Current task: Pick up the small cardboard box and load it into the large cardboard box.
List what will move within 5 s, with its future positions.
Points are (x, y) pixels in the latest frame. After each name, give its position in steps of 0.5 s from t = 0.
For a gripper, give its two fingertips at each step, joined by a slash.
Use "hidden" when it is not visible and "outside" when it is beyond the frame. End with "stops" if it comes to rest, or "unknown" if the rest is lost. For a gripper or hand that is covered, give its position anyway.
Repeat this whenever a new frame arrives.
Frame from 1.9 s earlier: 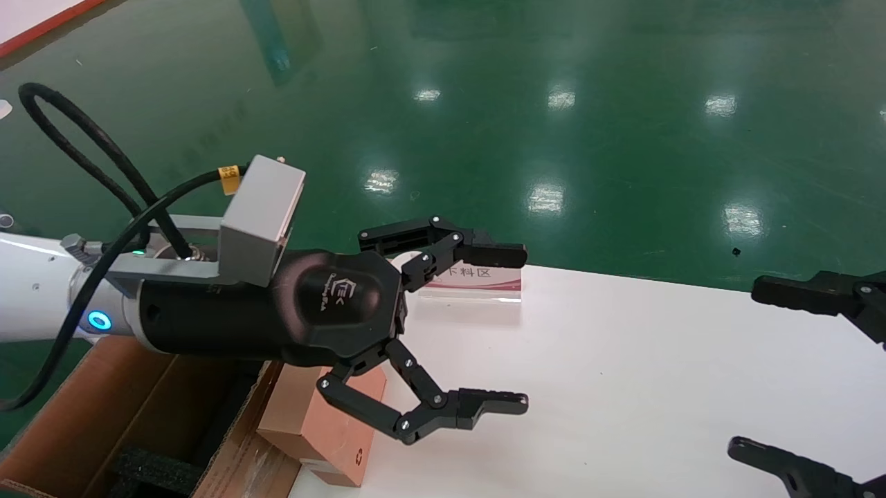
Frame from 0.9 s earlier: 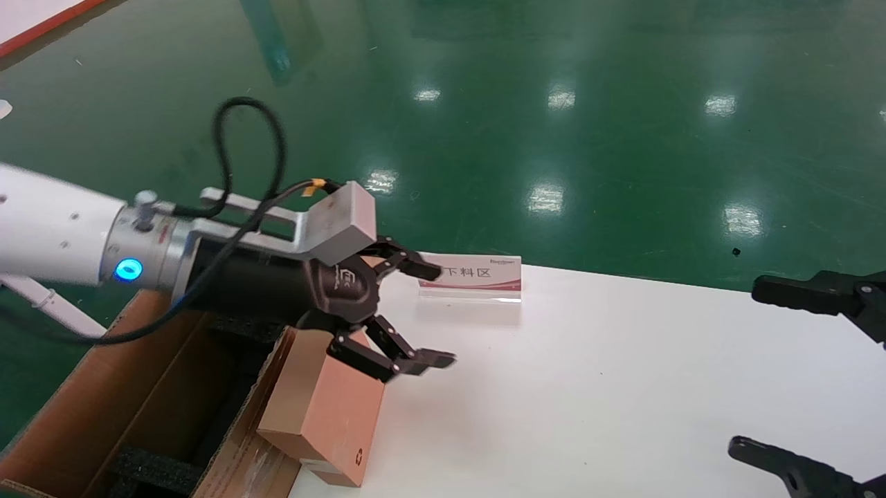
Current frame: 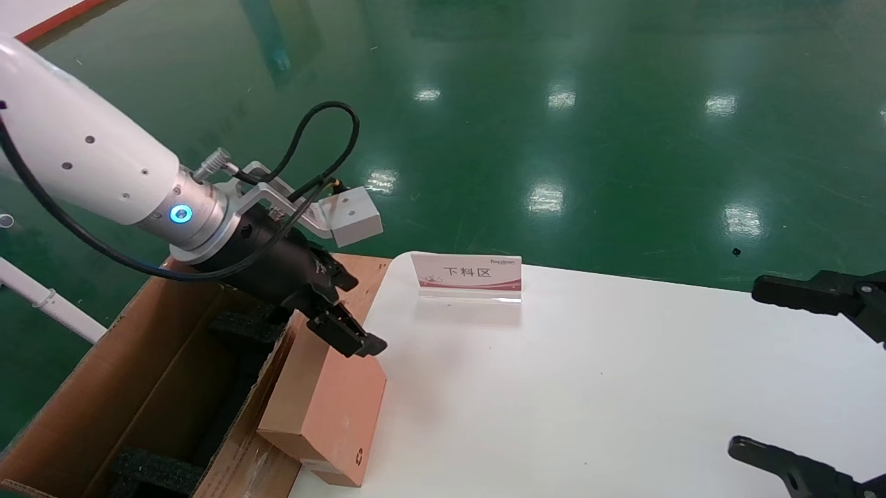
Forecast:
small cardboard box: (324, 394) (324, 394) (323, 394) (320, 394) (319, 394) (319, 394) (318, 394) (318, 394) (318, 395) (317, 398) (330, 335)
robot's left gripper: (382, 346)/(366, 294) (347, 348)/(326, 298) (325, 369)/(298, 321) (323, 373)/(293, 328) (326, 396)/(297, 350) (324, 399)/(295, 352) (326, 399)/(297, 353) (325, 398)/(296, 352) (324, 397)/(297, 355) (322, 391)/(304, 363) (326, 301)/(315, 285)
robot's right gripper: (739, 454)/(754, 286) (739, 454)/(754, 287) (739, 454)/(754, 287) (739, 454)/(754, 287) (739, 454)/(754, 287) (739, 454)/(754, 287) (739, 454)/(754, 287) (739, 453)/(754, 286) (738, 452)/(754, 287) (728, 436)/(743, 294) (711, 396)/(721, 317)

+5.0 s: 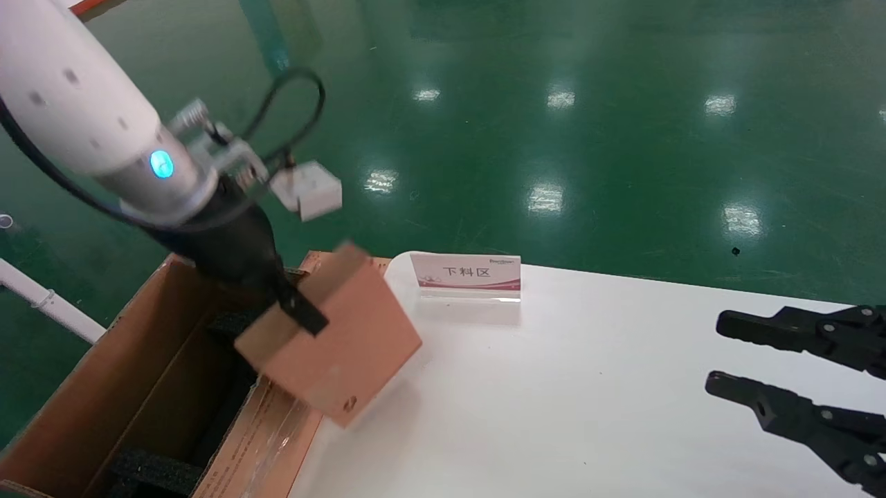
small cardboard box: (330, 335) (252, 91) (127, 155) (95, 274) (94, 313) (101, 332) (105, 347) (105, 355) stops
robot's left gripper: (326, 301)/(315, 285) (247, 108)/(232, 90) (120, 146)/(105, 129) (64, 254)/(50, 238) (78, 306)/(65, 293) (93, 324)/(79, 313) (94, 327)/(80, 315) (99, 330)/(85, 320) (105, 344)/(90, 334) (104, 345)/(89, 335) (105, 336)/(89, 327)
robot's right gripper: (711, 396)/(721, 317) (707, 365)/(710, 342) (707, 357)/(709, 349) (707, 361)/(709, 345) (709, 387)/(717, 324) (724, 429)/(739, 298) (737, 450)/(753, 287) stops

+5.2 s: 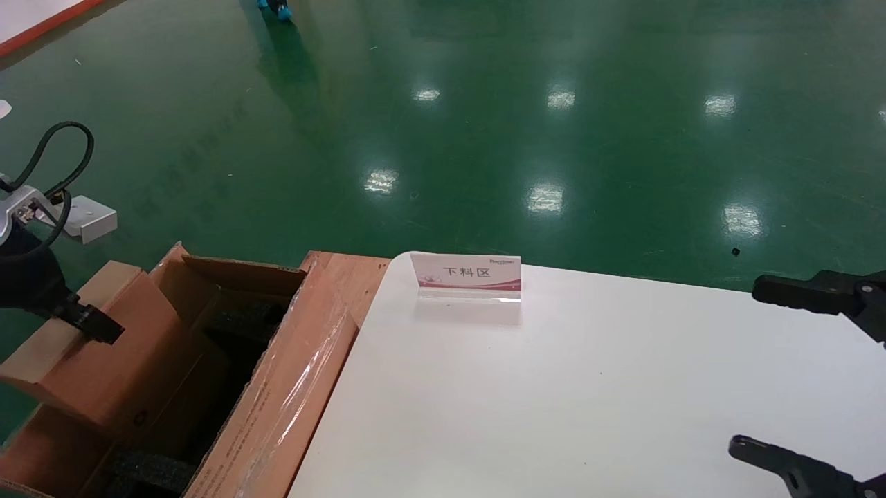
small cardboard box: (104, 356) (110, 360) (116, 365) (128, 371) (149, 380) (169, 390) (182, 402) (195, 414) (205, 423) stops
robot's left gripper: (107, 330)/(92, 321) (116, 325)/(102, 316) (116, 338)/(101, 330) (113, 357)/(99, 350) (113, 365)/(98, 357) (116, 367)/(91, 353) (158, 292)/(122, 263) (249, 173)/(211, 131) (358, 234)/(332, 191) (464, 315)/(448, 262) (534, 374)/(526, 297)

